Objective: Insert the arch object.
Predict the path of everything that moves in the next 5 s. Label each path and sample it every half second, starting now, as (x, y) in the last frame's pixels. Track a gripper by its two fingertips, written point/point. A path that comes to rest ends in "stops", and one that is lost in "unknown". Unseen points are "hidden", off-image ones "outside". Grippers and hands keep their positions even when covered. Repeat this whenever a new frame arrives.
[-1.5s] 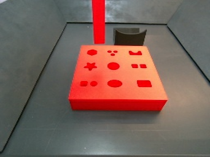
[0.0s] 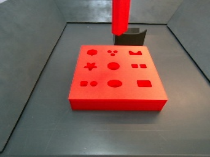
red arch peg: (121, 10) (123, 14) (127, 18) (132, 22) (138, 20) (145, 18) (144, 21) (142, 24) (142, 26) (141, 28) (142, 31)
gripper: outside outside (134, 0)/outside (138, 9)/(135, 4) (145, 3)/outside outside (151, 2)/outside (148, 11)/(145, 7) (147, 15)/(145, 10) (145, 18)/(143, 13) (147, 22)/(144, 17)

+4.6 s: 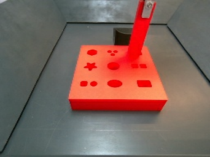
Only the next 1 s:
red arch peg: (140, 29) (142, 32) (137, 40)
gripper: (145, 18)/(143, 13) (147, 23)/(144, 18) (141, 34)/(139, 29)

